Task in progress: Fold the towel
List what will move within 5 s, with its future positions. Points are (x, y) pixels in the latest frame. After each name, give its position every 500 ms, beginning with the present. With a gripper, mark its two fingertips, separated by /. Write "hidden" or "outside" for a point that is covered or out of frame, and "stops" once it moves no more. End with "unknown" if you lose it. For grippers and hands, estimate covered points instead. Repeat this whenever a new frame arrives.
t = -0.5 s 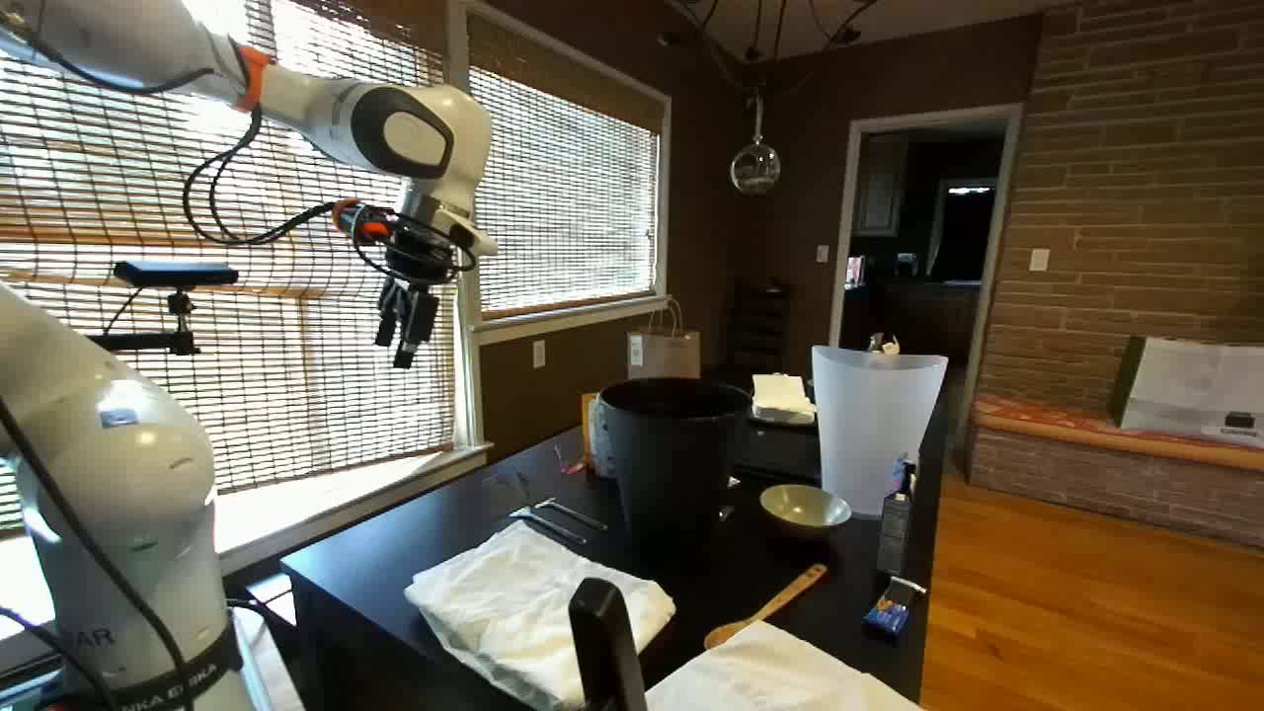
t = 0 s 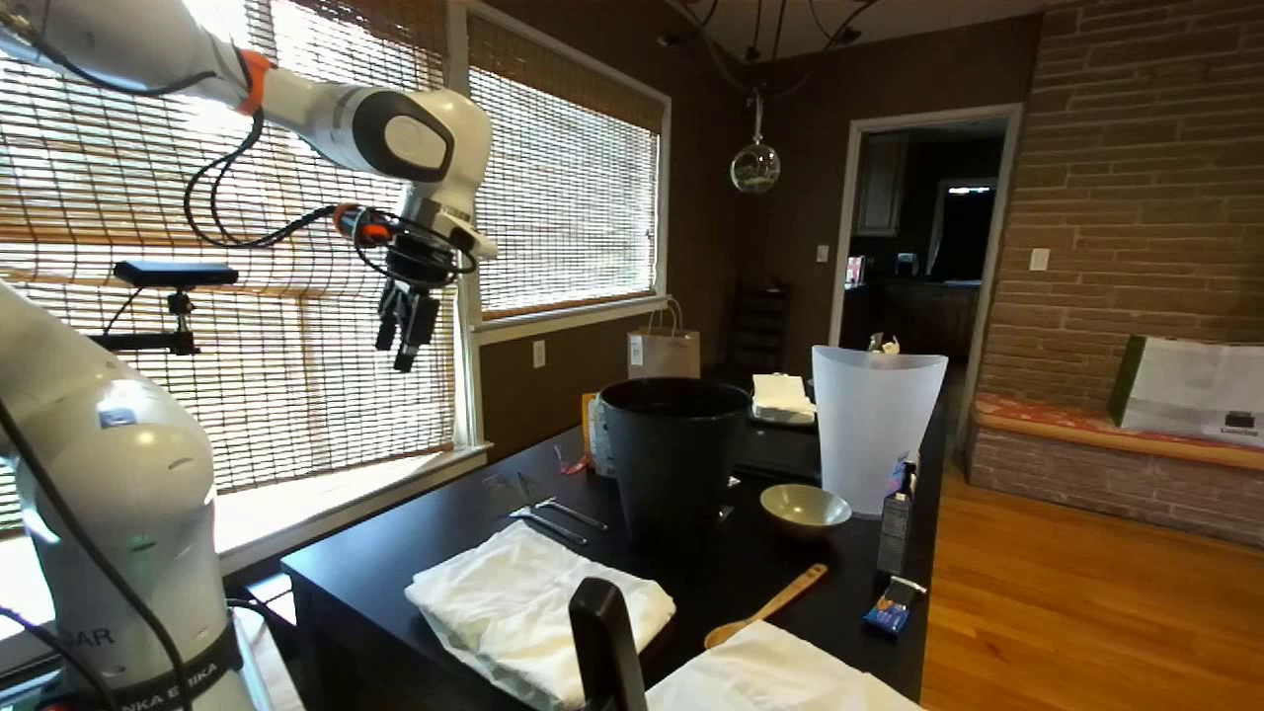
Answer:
gripper: (404, 370)/(387, 351) (429, 418)/(403, 406) (452, 461)/(420, 451) (455, 488)/(423, 478) (463, 490)/(431, 480) (484, 521)/(450, 514) (485, 545)/(453, 537) (492, 554)/(462, 546) (488, 560)/(464, 552) (483, 559)/(474, 556) (481, 545)/(480, 545)

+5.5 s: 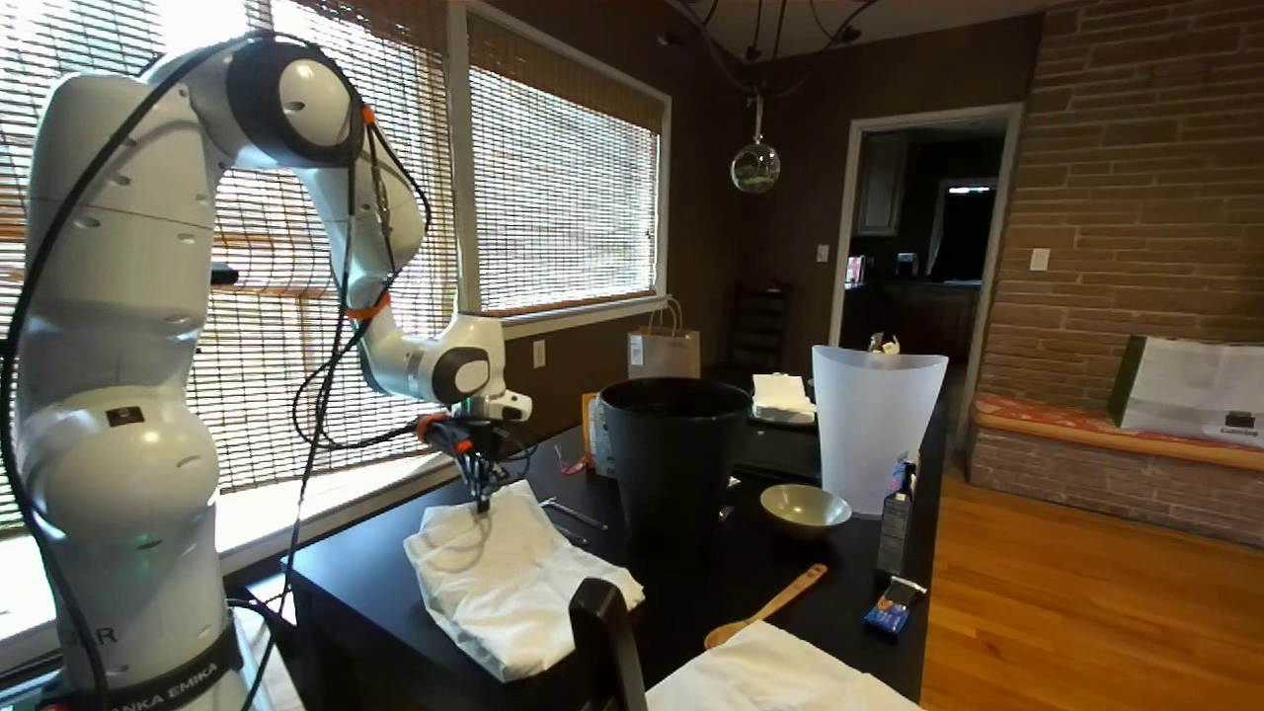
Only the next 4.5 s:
white towel: (513, 581) (523, 579) (523, 579) (528, 577) (533, 581) (537, 591) (539, 602) stops
gripper: (485, 508)/(484, 508) (511, 496)/(510, 495) (510, 497)/(509, 496) (533, 500)/(532, 499) (548, 517)/(547, 517) (562, 538)/(561, 538) (563, 559)/(563, 558) (574, 580)/(567, 574) (587, 567)/(570, 553) (606, 494)/(586, 483)

